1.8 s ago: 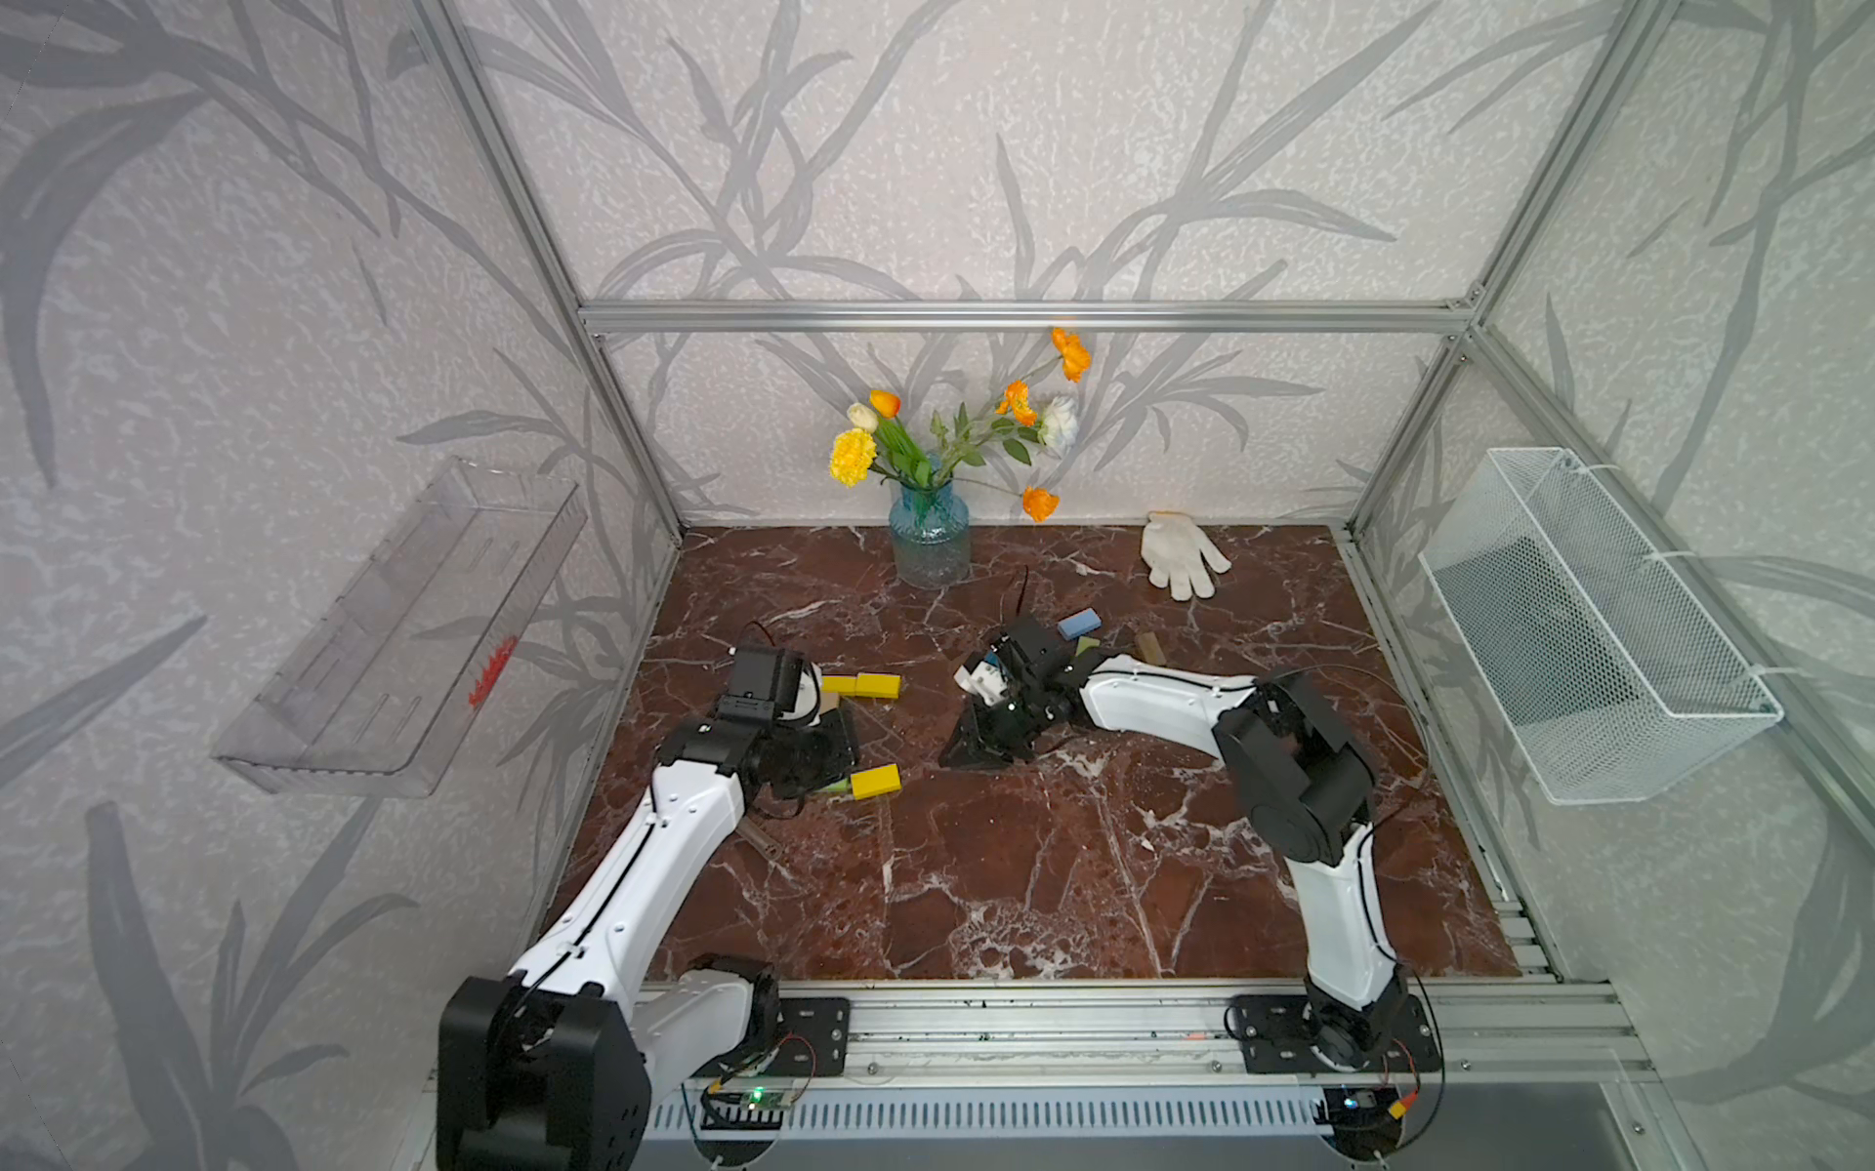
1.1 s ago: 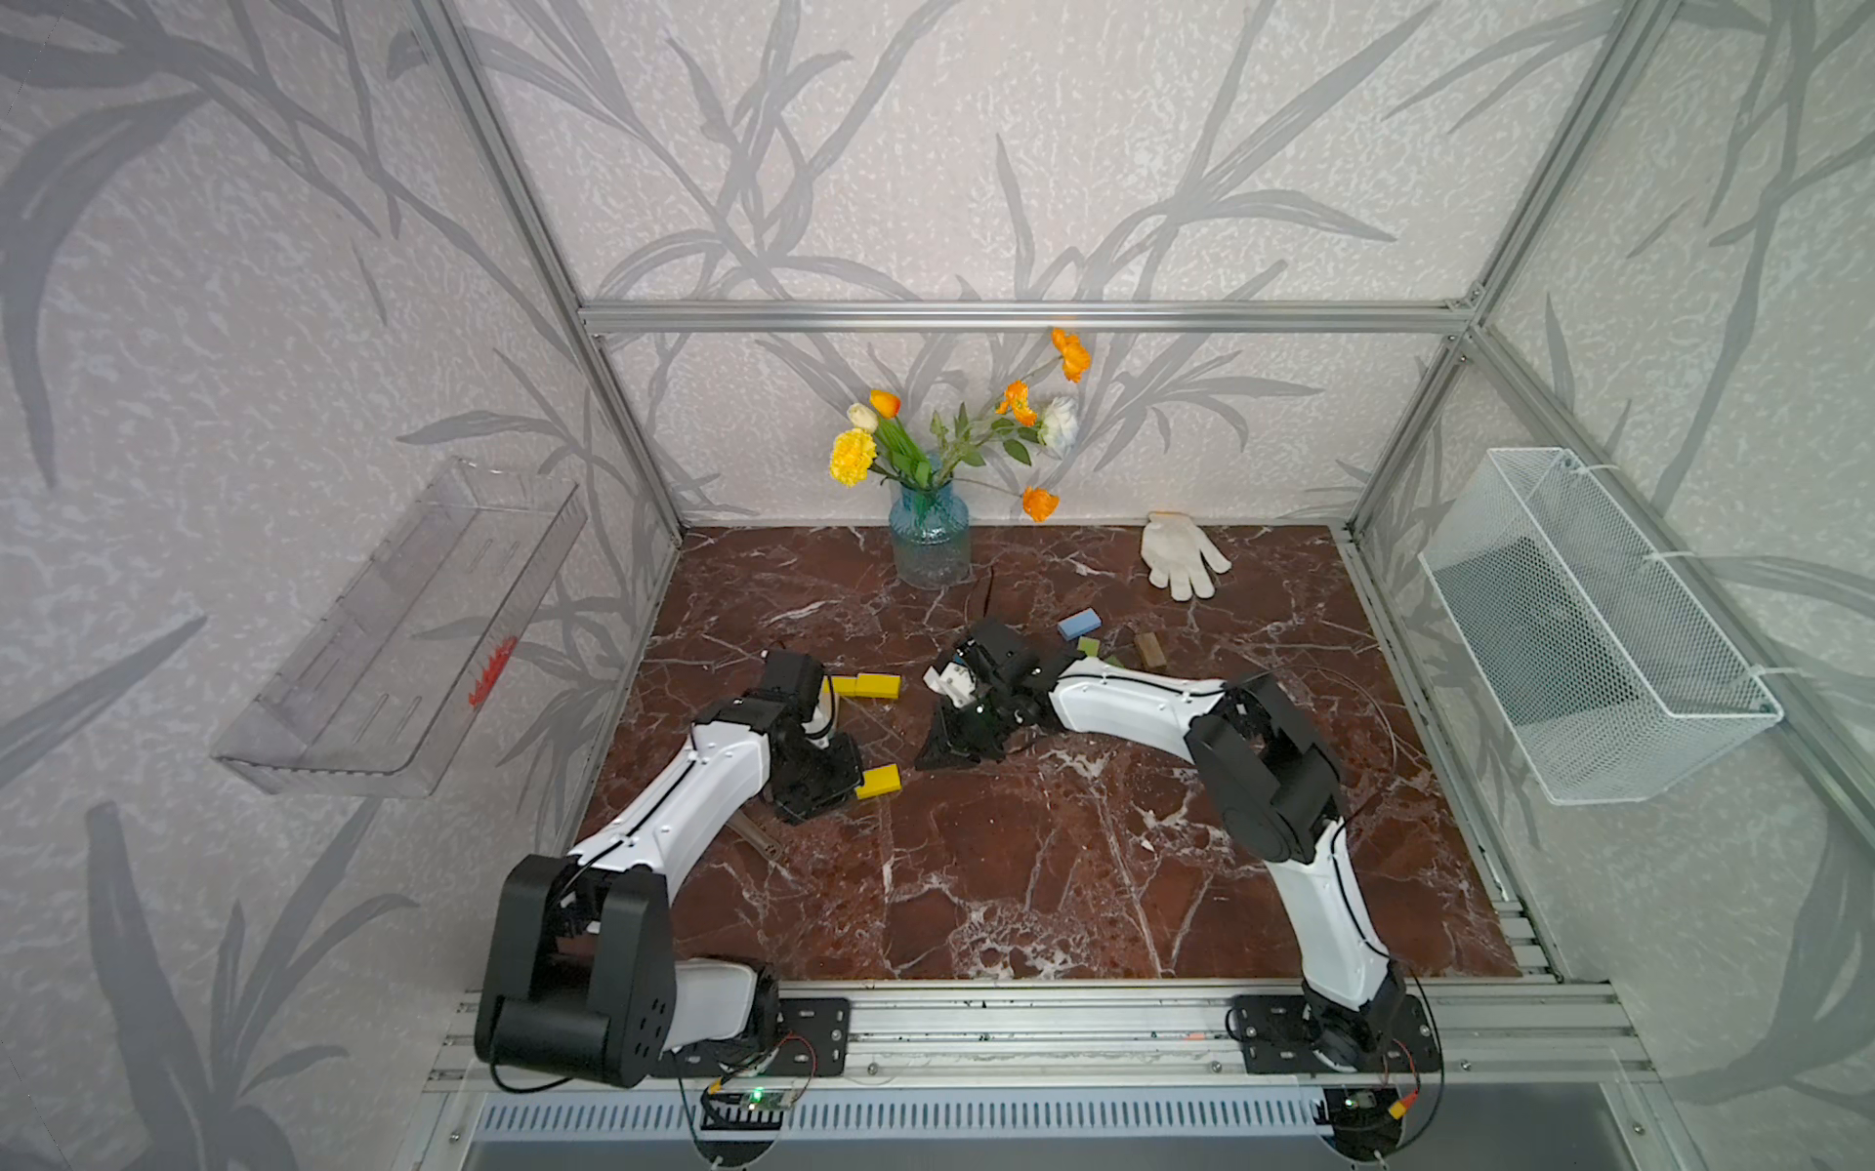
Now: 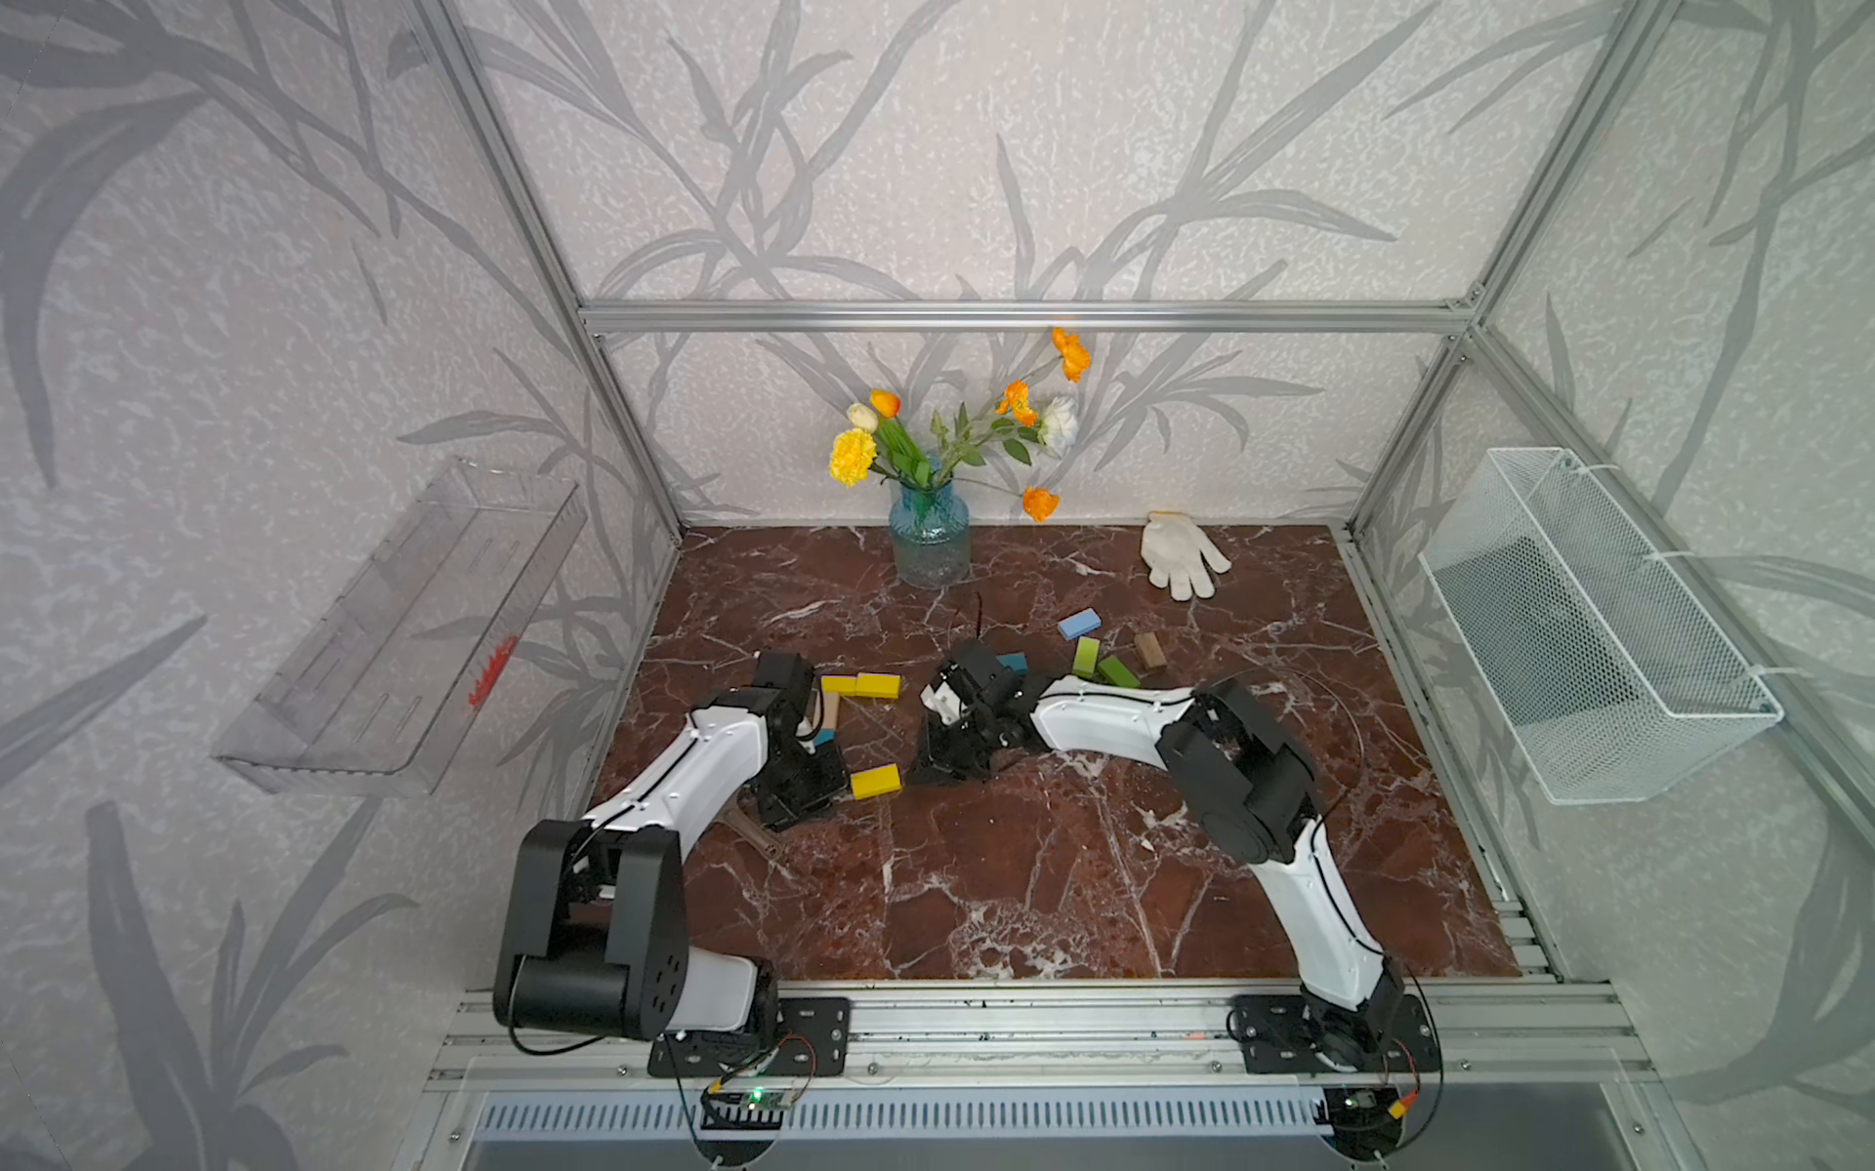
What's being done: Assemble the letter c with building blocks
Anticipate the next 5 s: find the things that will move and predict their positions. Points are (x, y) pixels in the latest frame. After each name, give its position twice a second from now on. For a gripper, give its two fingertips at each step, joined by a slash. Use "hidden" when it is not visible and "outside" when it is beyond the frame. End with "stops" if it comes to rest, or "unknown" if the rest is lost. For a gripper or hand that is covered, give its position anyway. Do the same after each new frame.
robot's left gripper: (832, 814)/(834, 813) (832, 813)/(834, 812) (831, 814)/(832, 813) (832, 813)/(834, 812) (832, 813)/(834, 812) (834, 792)/(854, 783) (861, 735)/(894, 724) (902, 698)/(936, 694) (941, 674)/(974, 674) stops
robot's right gripper: (905, 781)/(907, 782) (903, 785)/(905, 785) (899, 791)/(900, 791) (894, 797)/(896, 798) (894, 799)/(896, 800) (934, 773)/(954, 774) (1009, 733)/(1055, 731) (1103, 702)/(1173, 706) (1170, 705)/(1242, 717) (1185, 719)/(1256, 730) (1198, 718)/(1257, 729)

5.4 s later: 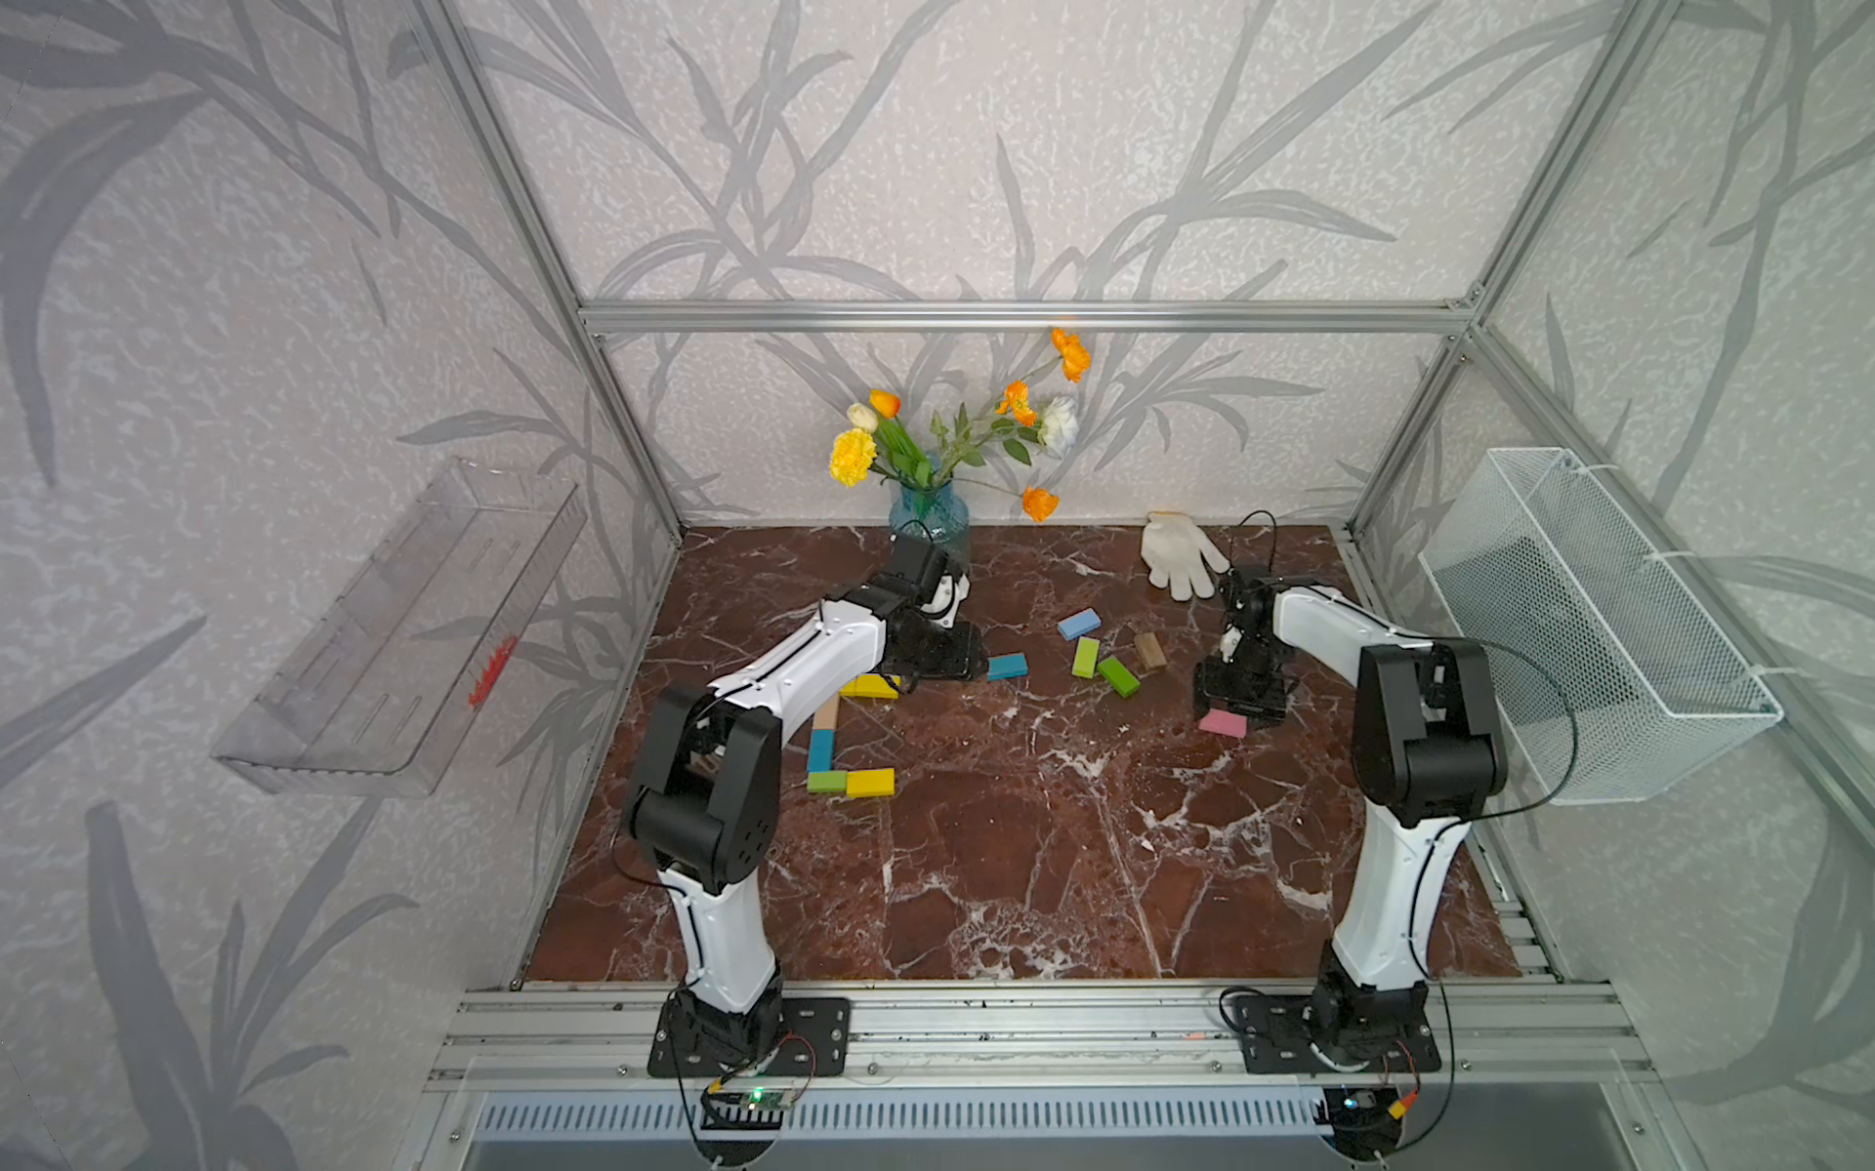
pink block: (1222, 720) (1184, 724) hidden hidden (1055, 738) stops
robot's left gripper: (956, 667)/(988, 667) (955, 653)/(988, 653) (953, 656)/(986, 654) (935, 661)/(966, 655) (920, 664)/(951, 657) (920, 664)/(950, 656) (924, 662)/(954, 655) (936, 663)/(965, 656) stops
robot's right gripper: (1198, 718)/(1247, 728) (1186, 721)/(1226, 724) (1075, 738)/(1099, 711) (1056, 751)/(1060, 712) (1060, 765)/(1056, 726) (1057, 767)/(1051, 713) (1087, 719)/(1114, 679) (1113, 698)/(1150, 684) (1114, 676)/(1148, 664) (1113, 689)/(1135, 681) (1128, 702)/(1147, 698)

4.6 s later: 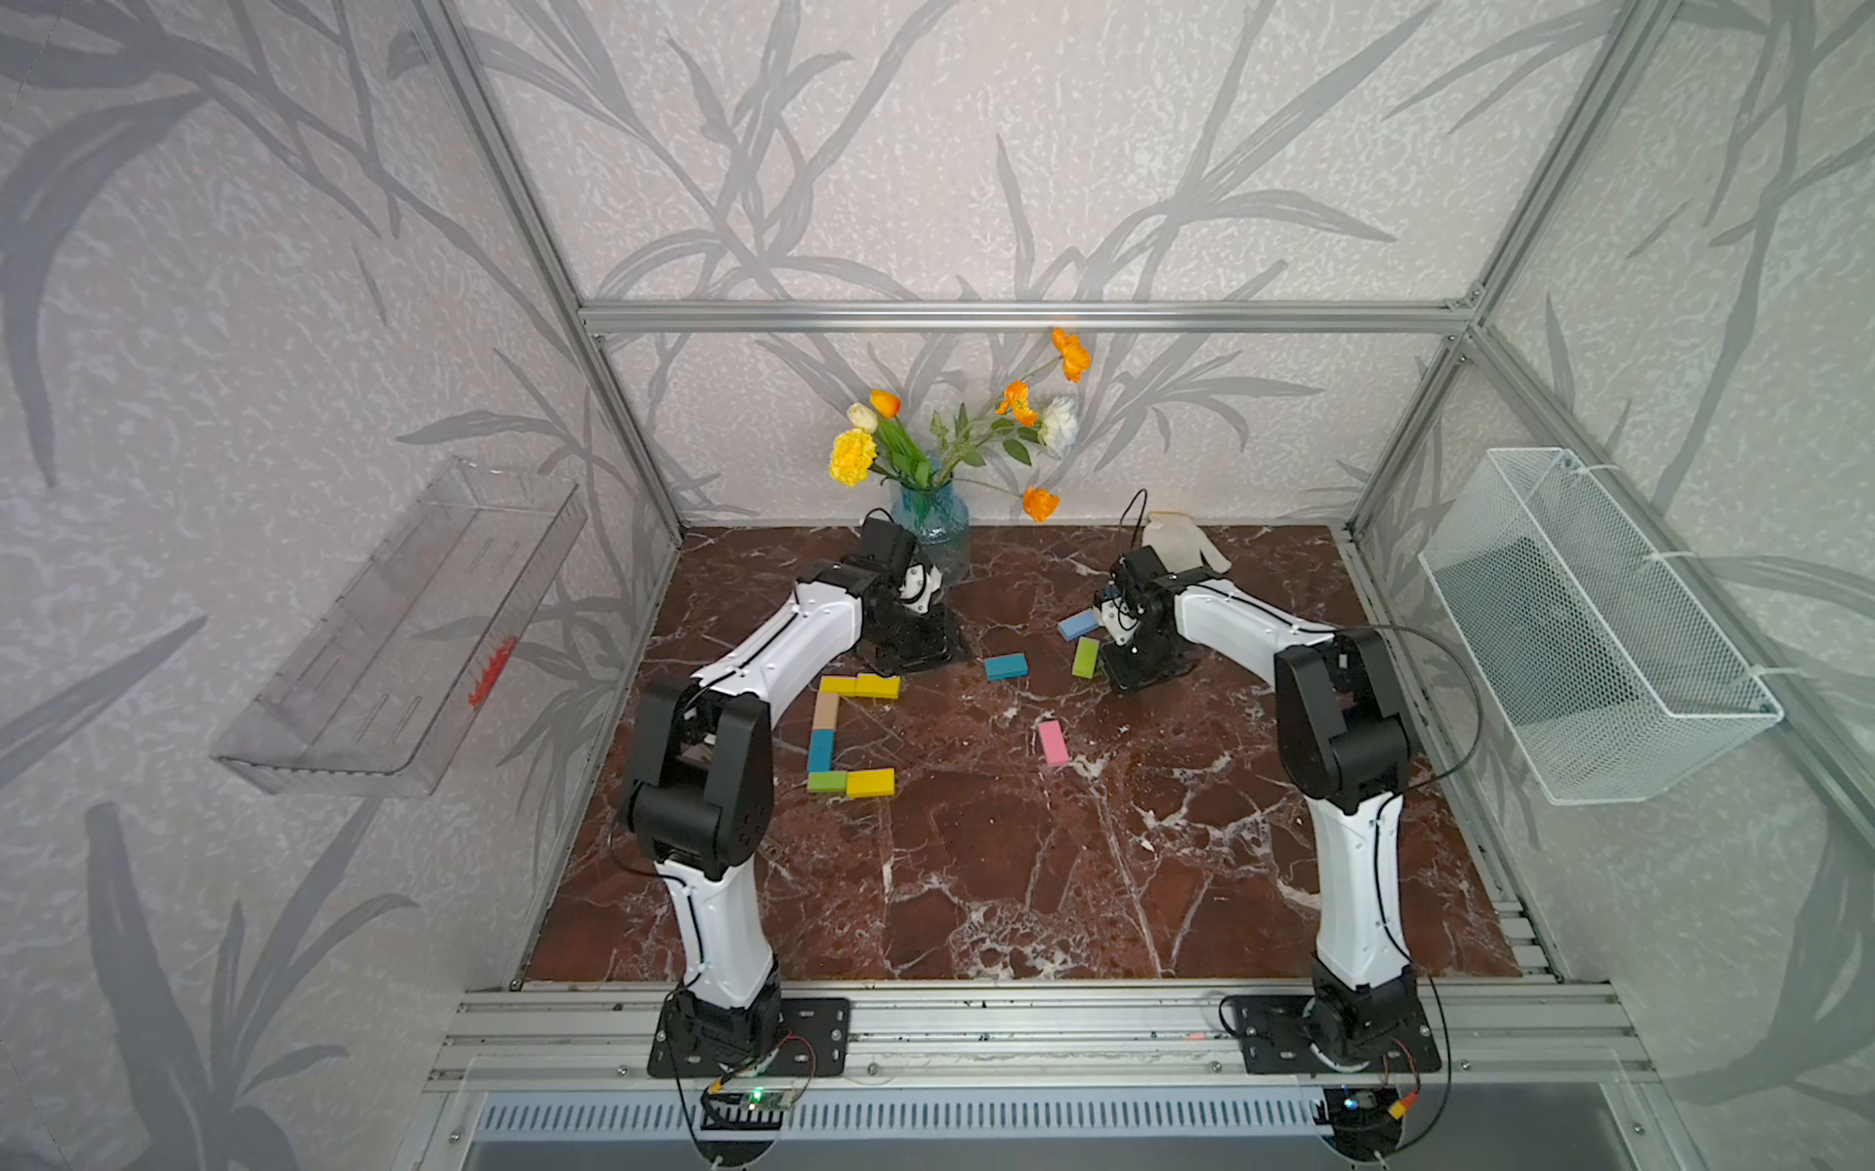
dark green block: (1116, 676) hidden hidden hidden (1096, 800) (1075, 802) stops
robot's right gripper: (1115, 689)/(1134, 683) (1133, 706)/(1153, 702) (1146, 749)/(1168, 746) (1113, 792)/(1136, 789) (1073, 822)/(1095, 819) (1063, 818)/(1085, 815) stops

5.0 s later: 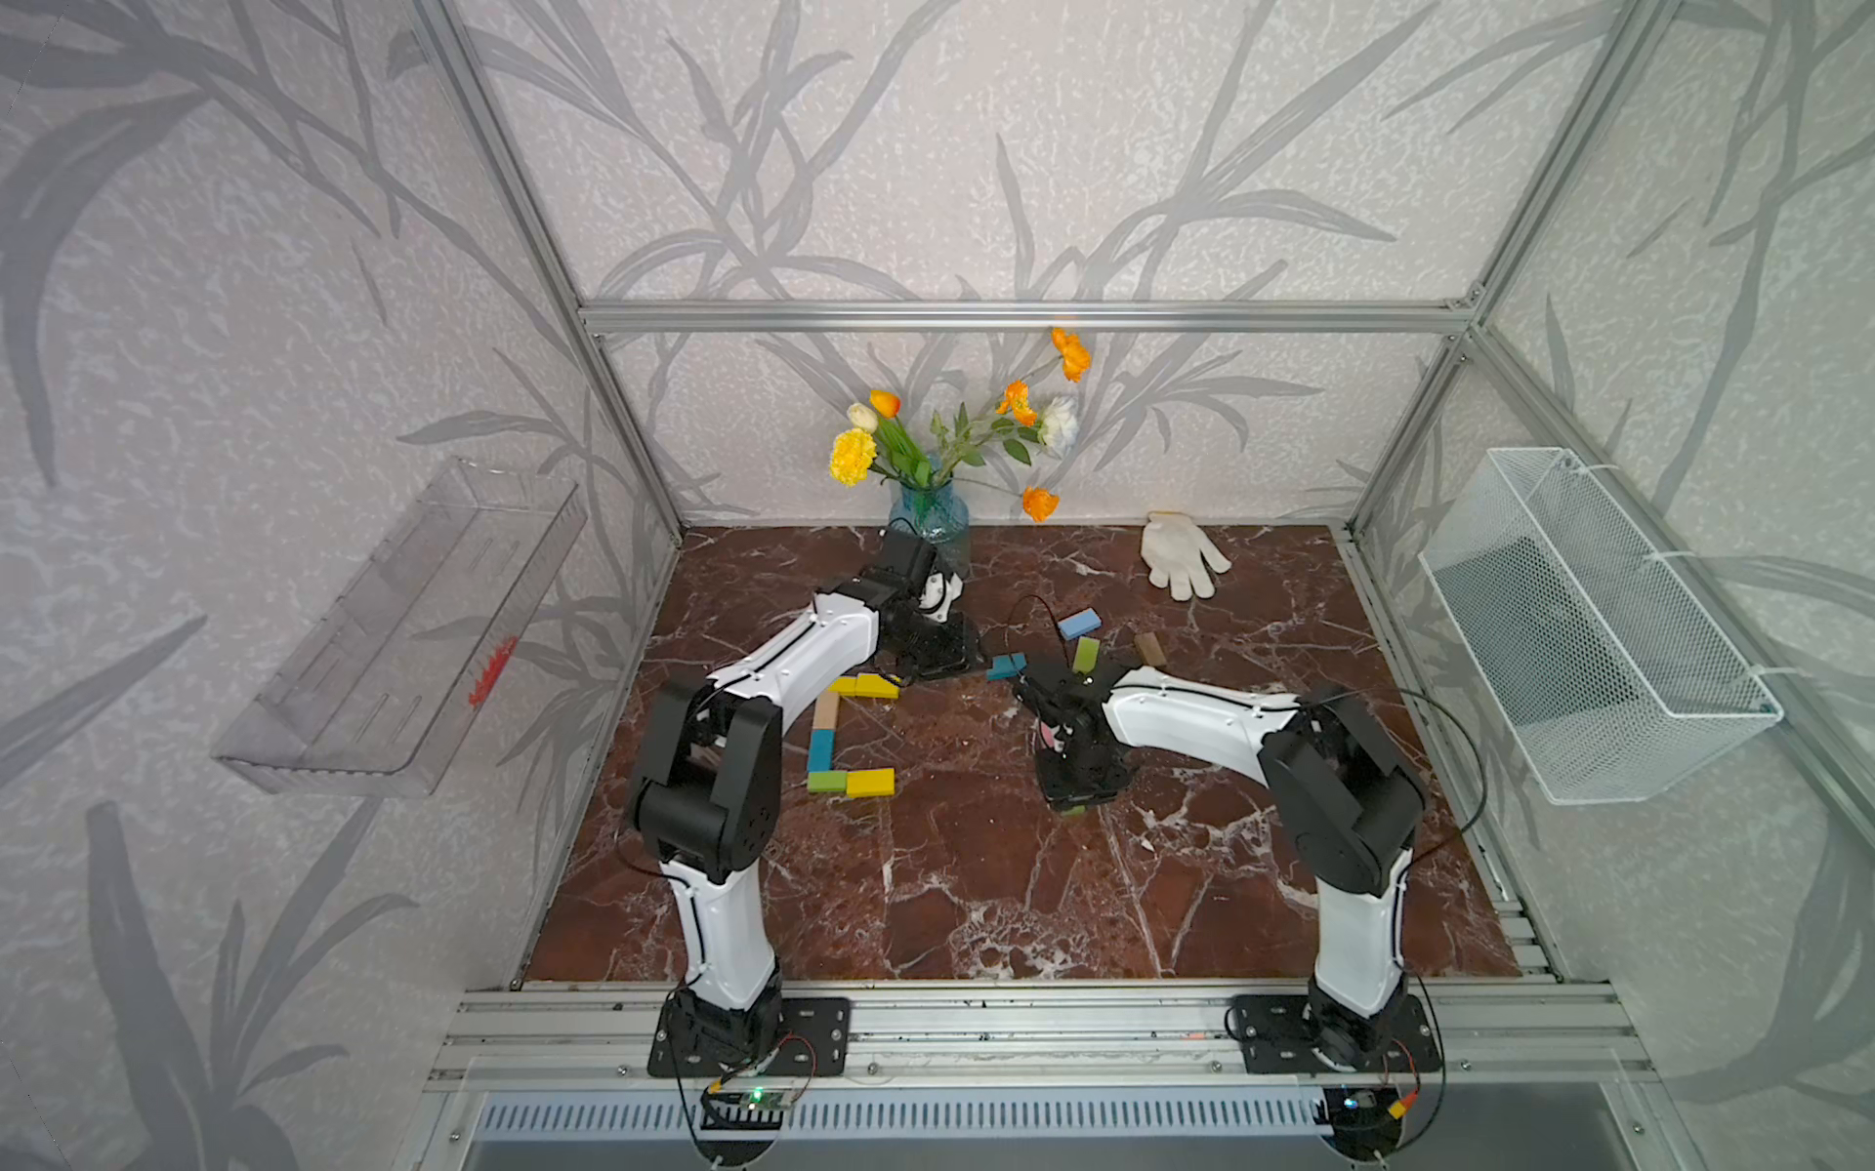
robot's left gripper: (964, 670)/(992, 664) (964, 670)/(992, 664) (964, 670)/(992, 664) (963, 672)/(991, 665) (963, 672)/(991, 665) (963, 699)/(997, 695) (953, 672)/(1019, 664) (966, 644)/(1029, 645) (975, 650)/(1035, 652) stops
robot's right gripper: (1061, 806)/(1083, 802) (1058, 804)/(1080, 801) (1055, 800)/(1078, 796) (1056, 797)/(1082, 794) (1052, 799)/(1089, 793) (1076, 752)/(1142, 756) (1110, 739)/(1178, 750) (1126, 728)/(1193, 743) (1126, 737)/(1191, 752) stops

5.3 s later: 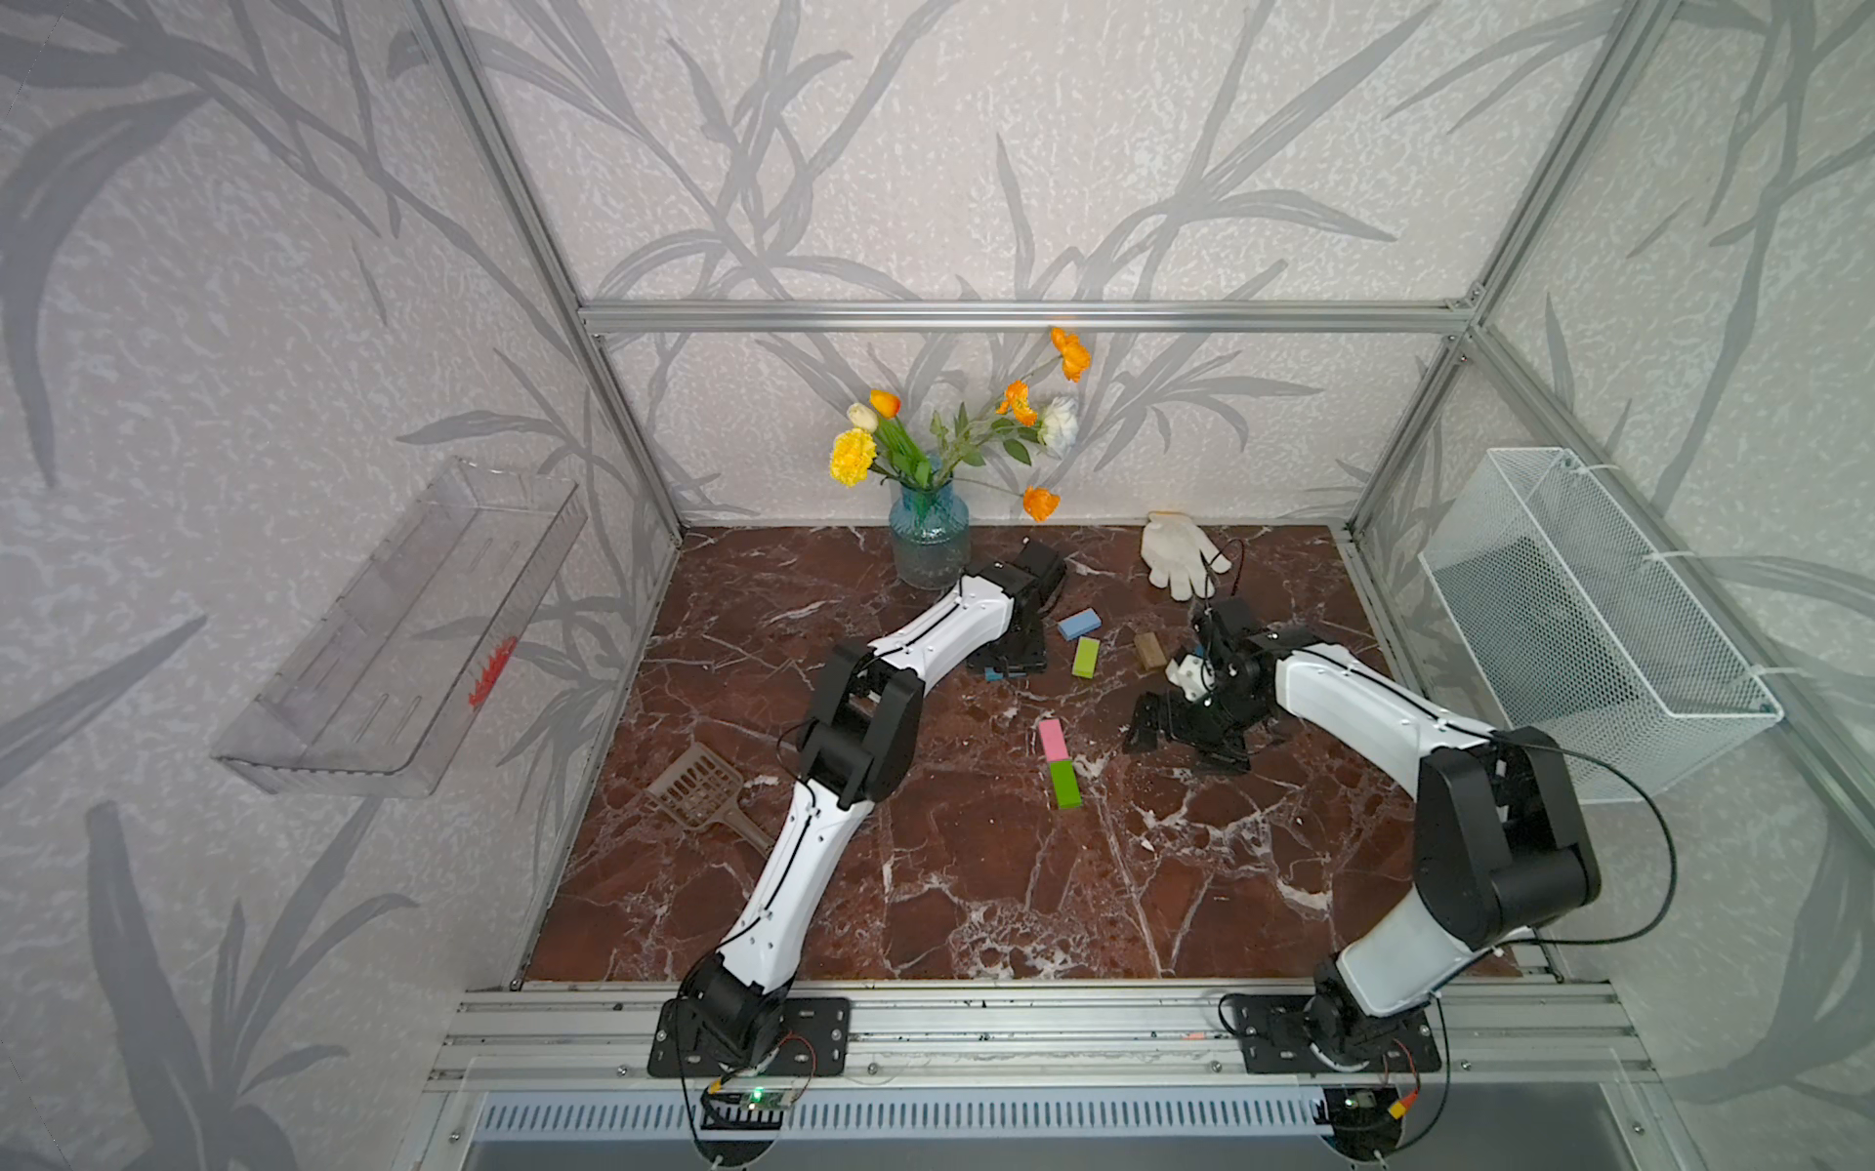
teal block: (1005, 667) (1015, 676) (1036, 680) (1047, 686) (1051, 698) stops
robot's left gripper: (986, 669)/(1028, 667) (999, 674)/(1041, 673) (1035, 672)/(1078, 670) (1037, 685)/(1079, 683) (1041, 694)/(1082, 692) (1037, 707)/(1078, 705) (1036, 713)/(1078, 711) (1040, 713)/(1081, 711) (1039, 714)/(1084, 712) (1032, 715)/(1090, 713) (1031, 681)/(1093, 682)
robot's right gripper: (1126, 750)/(1190, 770) (1134, 747)/(1197, 771) (1163, 734)/(1223, 766) (1164, 739)/(1223, 771) (1164, 743)/(1223, 775) (1163, 746)/(1221, 779) (1164, 746)/(1221, 779) (1164, 748)/(1221, 782) (1163, 748)/(1220, 782) (1163, 748)/(1220, 782) (1175, 720)/(1223, 741)

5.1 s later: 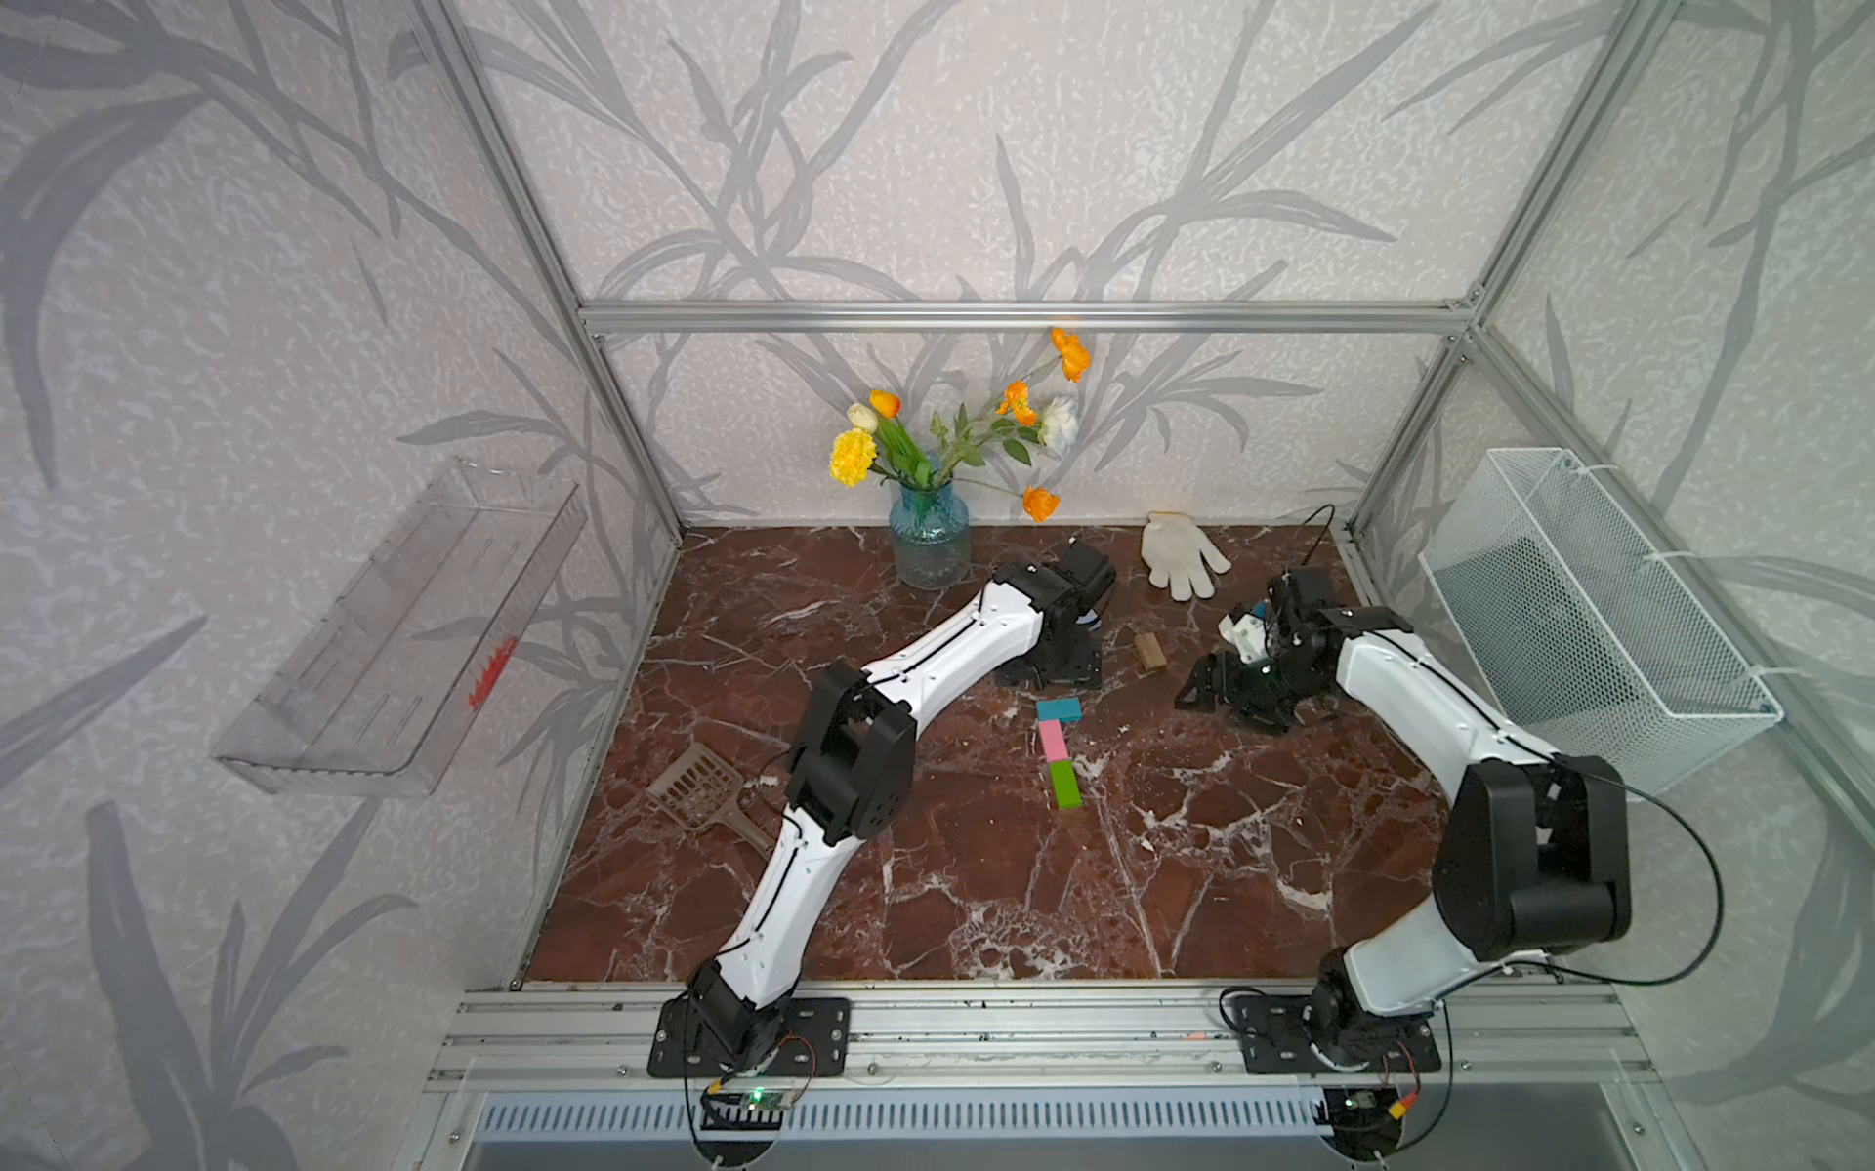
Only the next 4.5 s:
brown block: (1151, 650) (1151, 650) (1151, 650) (1151, 650) (1155, 663) (1150, 698) (1131, 768) (1119, 804) (1104, 818) (1092, 822)
robot's left gripper: (1020, 678)/(1082, 680) (962, 684)/(1024, 686) (971, 680)/(1030, 684) (985, 654)/(1041, 659) (981, 648)/(1038, 653) (982, 662)/(1038, 665) (969, 703)/(1027, 699) (967, 703)/(1024, 698) (961, 700)/(1017, 692) (952, 696)/(1007, 683)
robot's right gripper: (1176, 706)/(1222, 723) (1163, 665)/(1201, 668) (1143, 655)/(1175, 653) (1138, 658)/(1168, 654) (1146, 663)/(1164, 659) (1152, 707)/(1166, 696) (1143, 785)/(1146, 764) (1132, 814)/(1127, 791) (1116, 830)/(1109, 809) (1105, 826)/(1098, 805)

